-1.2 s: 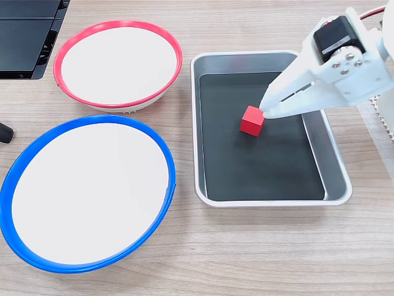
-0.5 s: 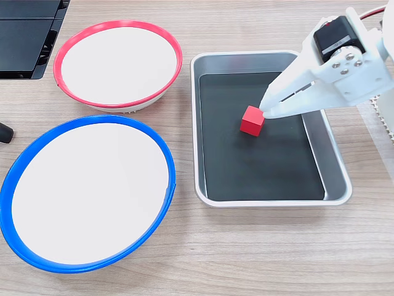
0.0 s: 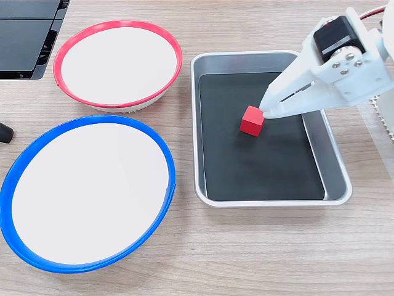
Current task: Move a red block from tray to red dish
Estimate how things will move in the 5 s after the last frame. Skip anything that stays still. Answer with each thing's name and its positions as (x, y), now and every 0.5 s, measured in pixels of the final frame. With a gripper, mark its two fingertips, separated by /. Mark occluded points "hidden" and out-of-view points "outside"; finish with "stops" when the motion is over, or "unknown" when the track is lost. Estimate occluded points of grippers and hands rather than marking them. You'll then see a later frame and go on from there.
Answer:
red block: (253, 121) (253, 121) (253, 121) (253, 121) (253, 121) (230, 95) (175, 58) (134, 72) (118, 87) stops
white robot gripper: (264, 116)/(260, 109) (268, 107)/(263, 100) (268, 87)/(265, 80) (259, 87)/(261, 72) (252, 128)/(255, 100) (225, 108)/(235, 87) (165, 69)/(185, 55) (125, 80)/(148, 68) (92, 68)/(124, 61) (116, 26)/(140, 22) (233, 72)/(229, 63)

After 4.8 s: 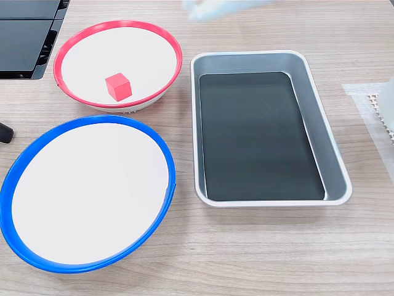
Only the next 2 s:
white robot gripper: (191, 17)/(185, 6) (255, 102)/(252, 94) (258, 107)/(255, 99) stops

